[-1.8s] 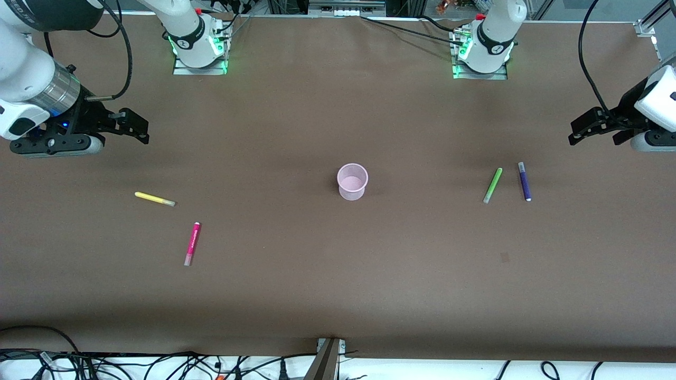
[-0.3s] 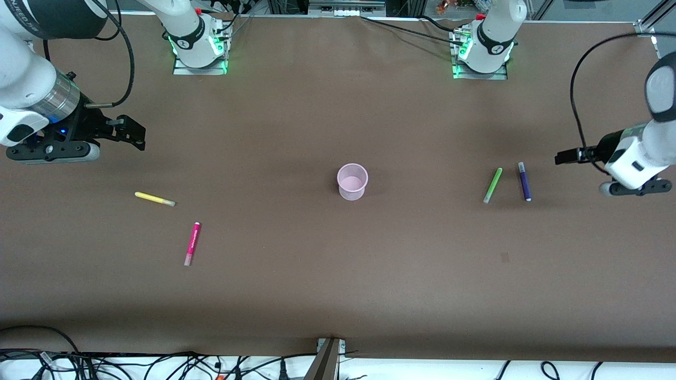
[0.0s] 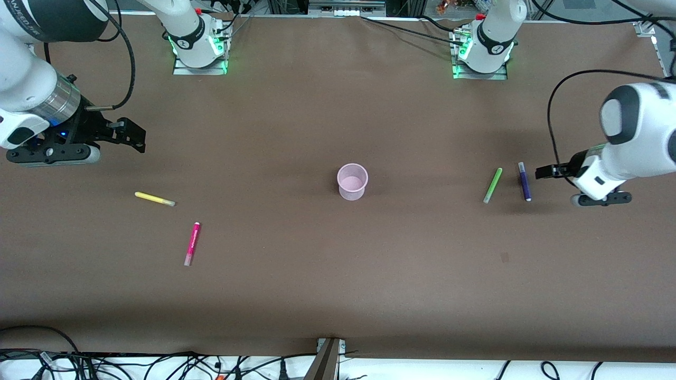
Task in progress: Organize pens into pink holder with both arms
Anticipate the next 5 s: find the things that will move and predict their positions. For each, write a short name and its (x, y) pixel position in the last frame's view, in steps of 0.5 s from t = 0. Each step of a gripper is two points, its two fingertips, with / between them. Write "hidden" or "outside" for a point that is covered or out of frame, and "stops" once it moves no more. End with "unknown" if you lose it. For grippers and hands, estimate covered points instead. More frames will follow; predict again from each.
purple pen: (524, 182) (524, 182) (524, 182) (526, 182) (527, 182) (531, 175) (515, 166) (443, 176) (373, 184) (346, 184) (345, 183)
robot's left gripper: (538, 175)/(568, 173) (523, 188)/(552, 190) (514, 193)/(541, 197) (522, 192)/(535, 193) (524, 193)/(529, 193) (525, 189)/(530, 190) (515, 179)/(521, 181) (430, 183)/(435, 187) (352, 193)/(356, 198) (328, 186)/(331, 192) (329, 182)/(332, 188)
robot's right gripper: (99, 152)/(141, 150) (105, 172)/(146, 170) (121, 190)/(160, 188) (138, 196)/(175, 193) (142, 208)/(173, 209) (167, 217)/(195, 218) (179, 218)/(201, 220) (185, 222)/(200, 223) (187, 223)/(197, 224) stops

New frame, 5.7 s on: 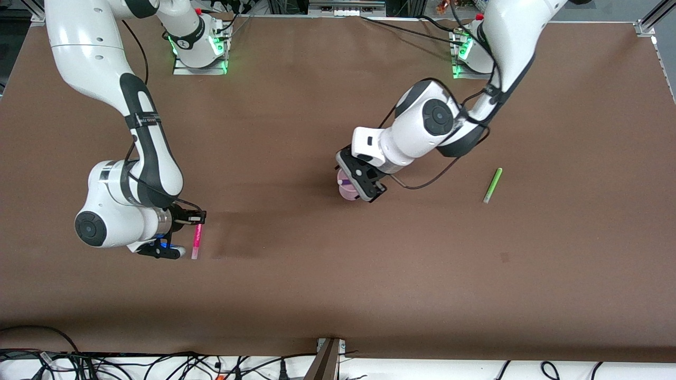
pink pen: (198, 237) (223, 225) (263, 209) (310, 190) (350, 169) (358, 169) (358, 173) stops
robot's left gripper: (339, 168)/(357, 195) (398, 149)/(423, 174) (511, 156)/(547, 174) (571, 142)/(619, 151) (577, 135)/(623, 140) (577, 139)/(623, 142) (577, 143)/(623, 147) (573, 146)/(619, 150) (562, 144)/(607, 150) (563, 144)/(609, 150) (571, 145)/(617, 149)
robot's right gripper: (198, 213)/(203, 214) (227, 199)/(231, 200) (274, 179)/(279, 182) (326, 166)/(330, 170) (372, 148)/(375, 152) (381, 148)/(384, 154) (384, 155)/(386, 161) (381, 161)/(383, 166) (378, 163)/(381, 171) (370, 160)/(380, 182) (309, 179)/(330, 199)

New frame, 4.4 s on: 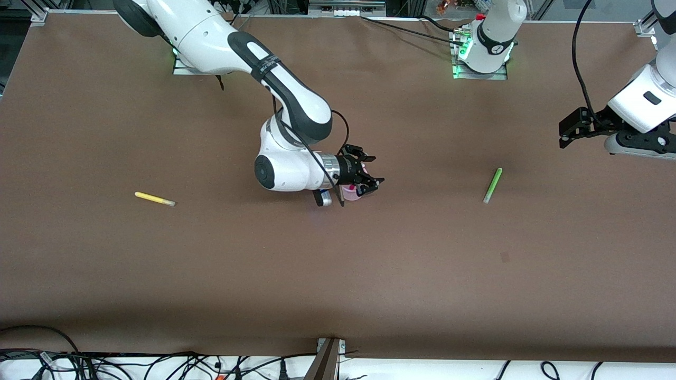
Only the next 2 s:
robot's right gripper: (373, 160)/(381, 179) (322, 175)/(341, 196) (275, 178)/(302, 189) (204, 168)/(236, 167) (132, 159)/(169, 151)

